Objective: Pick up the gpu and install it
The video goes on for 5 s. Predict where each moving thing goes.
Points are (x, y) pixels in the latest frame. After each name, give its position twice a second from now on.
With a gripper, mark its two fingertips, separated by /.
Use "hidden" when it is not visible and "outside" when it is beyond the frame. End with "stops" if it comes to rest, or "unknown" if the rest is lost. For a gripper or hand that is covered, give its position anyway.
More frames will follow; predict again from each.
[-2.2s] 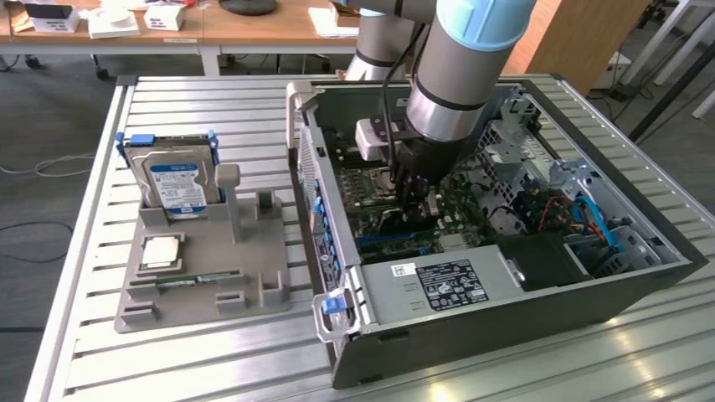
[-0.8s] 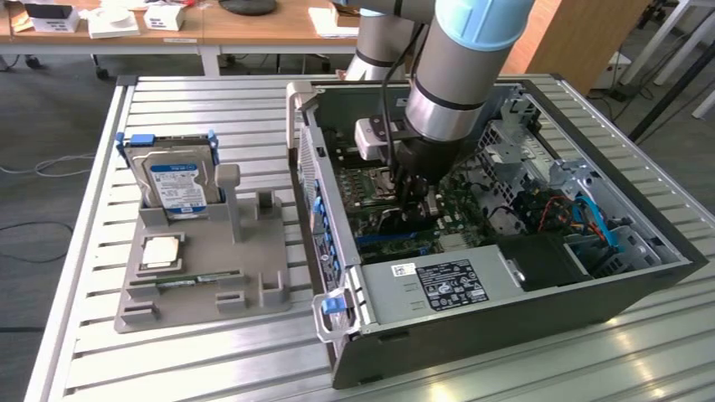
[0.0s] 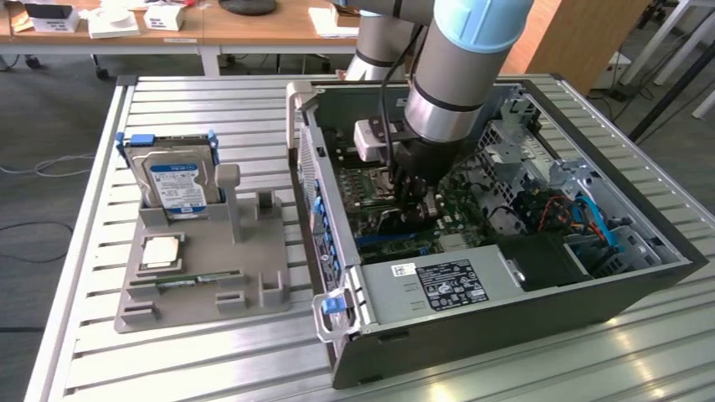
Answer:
black robot gripper: (406, 221)/(404, 216) (406, 221)/(404, 216) (406, 221)/(404, 216) (406, 221)/(404, 216) (406, 222)/(404, 216) (406, 222)/(404, 217) (406, 222)/(404, 217) (406, 224)/(403, 214) (408, 226)/(402, 209) (408, 223)/(401, 205) (408, 218)/(402, 199)

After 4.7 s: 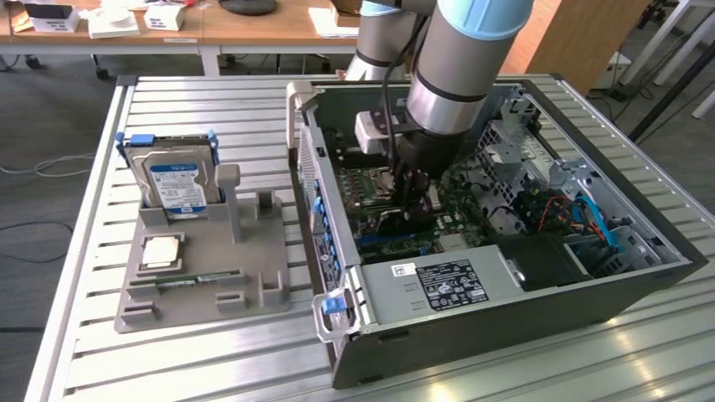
black robot gripper: (408, 222)/(401, 203) (409, 216)/(402, 197) (410, 209)/(403, 190) (411, 204)/(403, 185) (411, 204)/(403, 185) (411, 204)/(404, 186) (410, 201)/(405, 189) (408, 197)/(407, 193) (408, 197)/(407, 193) (402, 197)/(401, 193) (394, 197)/(393, 193)

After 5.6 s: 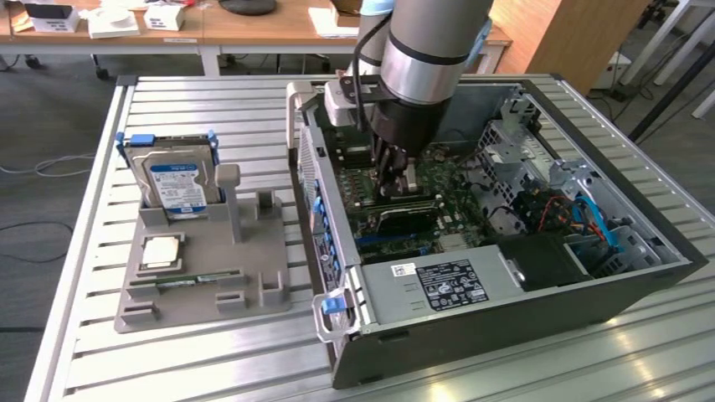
black robot gripper: (382, 198)/(381, 194) (380, 196)/(379, 193) (378, 197)/(377, 194) (375, 199)/(374, 196) (375, 201)/(373, 198) (374, 203)/(372, 200) (372, 205)/(371, 201) (371, 206)/(370, 203) stops

